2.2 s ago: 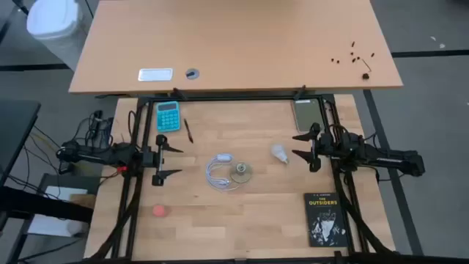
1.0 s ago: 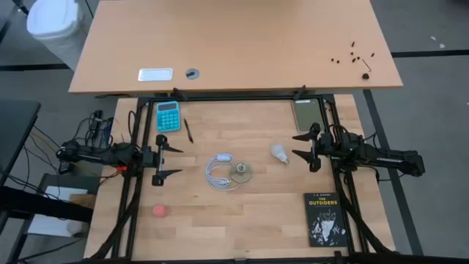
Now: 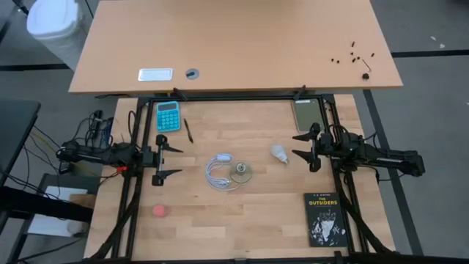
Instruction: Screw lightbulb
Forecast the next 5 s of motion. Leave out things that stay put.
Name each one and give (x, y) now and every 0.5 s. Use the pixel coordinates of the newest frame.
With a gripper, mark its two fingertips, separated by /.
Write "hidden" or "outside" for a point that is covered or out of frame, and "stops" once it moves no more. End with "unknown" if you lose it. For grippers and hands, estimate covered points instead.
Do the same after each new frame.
robot's left gripper: (183, 153)/(181, 171) (183, 153)/(181, 171) (183, 153)/(181, 171) (183, 153)/(181, 171) (179, 148)/(176, 166) (176, 141)/(174, 158) (174, 134)/(174, 149) (171, 129)/(173, 145) (172, 126)/(175, 141) (191, 133)/(197, 148) (204, 144)/(209, 157)
robot's right gripper: (292, 150)/(292, 137) (292, 150)/(292, 137) (292, 150)/(292, 137) (292, 150)/(292, 137) (294, 148)/(294, 135) (301, 140)/(300, 128) (303, 136)/(301, 125) (302, 133)/(302, 123) (297, 134)/(297, 123) (280, 135)/(282, 124) (281, 140)/(284, 130)

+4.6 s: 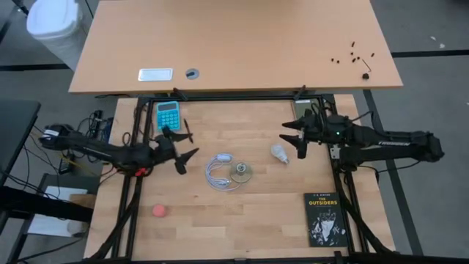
white lightbulb: (279, 153) (279, 153) (279, 153) (279, 153) (279, 153) (279, 153) (277, 153) (277, 153) (266, 153) (255, 154) (250, 155)
robot's left gripper: (194, 135)/(199, 149) (209, 146)/(214, 159) (225, 159)/(228, 173) (236, 164)/(240, 176) (239, 160)/(244, 174) (243, 163)/(246, 173) stops
robot's right gripper: (279, 135)/(282, 125) (282, 141)/(285, 131) (280, 158)/(282, 148) (278, 161)/(282, 151) (281, 160)/(285, 148) (279, 159)/(284, 148) (274, 160)/(281, 148) (269, 159)/(276, 148) (266, 157)/(271, 147) (246, 160)/(248, 148) (237, 160)/(239, 148)

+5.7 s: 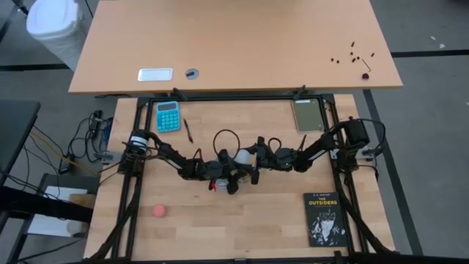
white lightbulb: (243, 158) (243, 161) (251, 161) (251, 162) (252, 163) (252, 164) (252, 164) (253, 165) (255, 165) (256, 166) (257, 162)
round lamp socket with white cord: (240, 171) (241, 172) (247, 173) (248, 173) (249, 174) (250, 174) (251, 174) (252, 174) stops
robot's left gripper: (244, 165)/(247, 174) (245, 164)/(249, 174) (246, 163)/(249, 174) (246, 162)/(249, 174) (246, 163)/(248, 175) (248, 162)/(250, 175) (246, 161)/(249, 173) (245, 156)/(248, 168) (247, 156)/(249, 168) (247, 155)/(250, 167) (247, 151)/(251, 163)
robot's right gripper: (235, 163)/(238, 150) (236, 166)/(239, 153) (243, 166)/(246, 152) (244, 169)/(246, 155) (244, 171)/(246, 157) (245, 173)/(247, 159) (249, 173)/(250, 157) (253, 176)/(255, 159) (254, 172)/(256, 156) (254, 172)/(257, 156) (256, 168)/(259, 153)

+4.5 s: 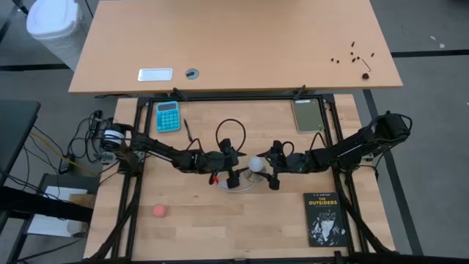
robot's left gripper: (247, 155)/(250, 167) (247, 151)/(251, 163) (247, 152)/(250, 165) (244, 162)/(246, 174) (249, 163)/(253, 175) (258, 164)/(261, 176) (258, 164)/(262, 175) stops

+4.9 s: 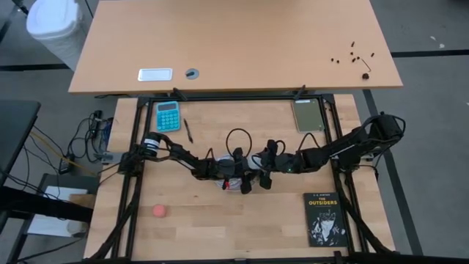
white lightbulb: (254, 163) (262, 161) (261, 161) (259, 161) (262, 161) (262, 161) (262, 162) (263, 163) (263, 165) (265, 171) (264, 177)
round lamp socket with white cord: (254, 172) (256, 172) (256, 172) (256, 172) (256, 172) (256, 172) (256, 172) (257, 172) (258, 174) (259, 179) (259, 185)
robot's left gripper: (259, 164)/(261, 172) (259, 164)/(262, 172) (260, 164)/(262, 172) (260, 164)/(262, 172) (260, 163)/(262, 171) (259, 163)/(262, 171) (259, 163)/(261, 171) (259, 164)/(261, 172) (259, 165)/(261, 173) (261, 172)/(262, 181) (261, 178)/(261, 186)
robot's right gripper: (248, 169)/(251, 156) (255, 164)/(258, 153) (253, 166)/(255, 154) (252, 165)/(254, 155) (255, 167)/(258, 156) (255, 172)/(258, 157) (260, 174)/(263, 158) (267, 172)/(267, 156) (272, 169)/(269, 153) (278, 174)/(272, 158) (280, 175)/(271, 160)

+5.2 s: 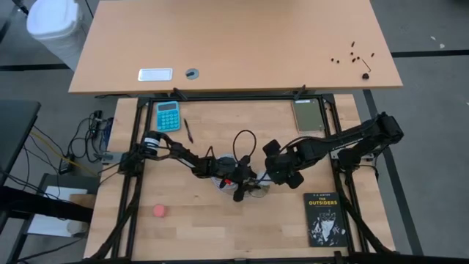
robot's right gripper: (279, 175)/(268, 161) (277, 184)/(263, 169) (270, 186)/(257, 171) (268, 190)/(254, 175) (266, 189)/(252, 176) (263, 190)/(251, 178) (263, 190)/(253, 181) (260, 189)/(251, 179) (262, 187)/(253, 176) stops

